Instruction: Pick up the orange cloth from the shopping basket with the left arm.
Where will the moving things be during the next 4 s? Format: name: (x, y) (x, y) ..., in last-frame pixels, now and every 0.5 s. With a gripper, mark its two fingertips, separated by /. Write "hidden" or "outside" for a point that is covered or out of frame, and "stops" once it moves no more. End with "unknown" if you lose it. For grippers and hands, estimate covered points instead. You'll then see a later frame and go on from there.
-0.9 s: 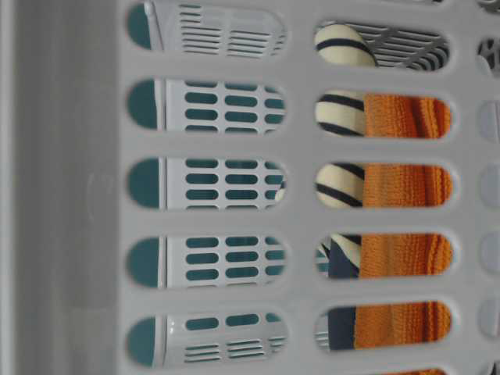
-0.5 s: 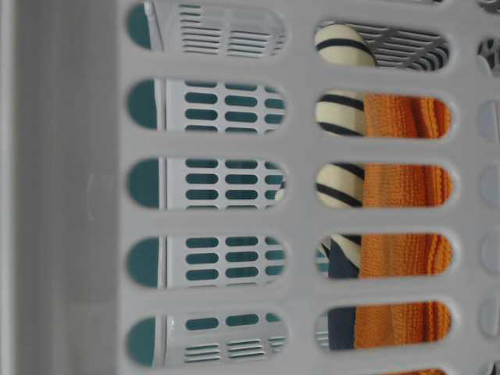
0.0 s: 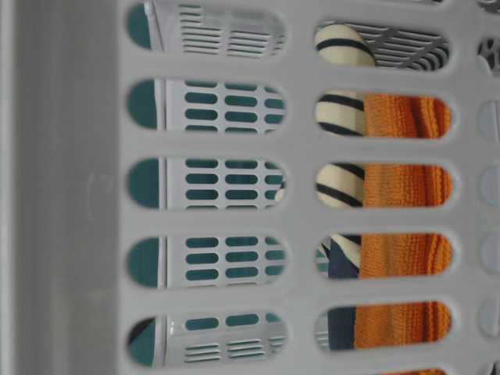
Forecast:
orange cloth: (408, 233) (408, 232) (409, 231) (392, 210) (139, 200) (76, 208) (88, 205) (103, 203) (111, 203)
robot gripper: (159, 312)/(105, 227) (263, 279)/(230, 218) (366, 245)/(354, 210) (375, 216)/(382, 194) (100, 210)/(103, 194) (35, 214)/(37, 200) (46, 212)/(48, 198) (61, 211)/(63, 197) (69, 211)/(71, 197)

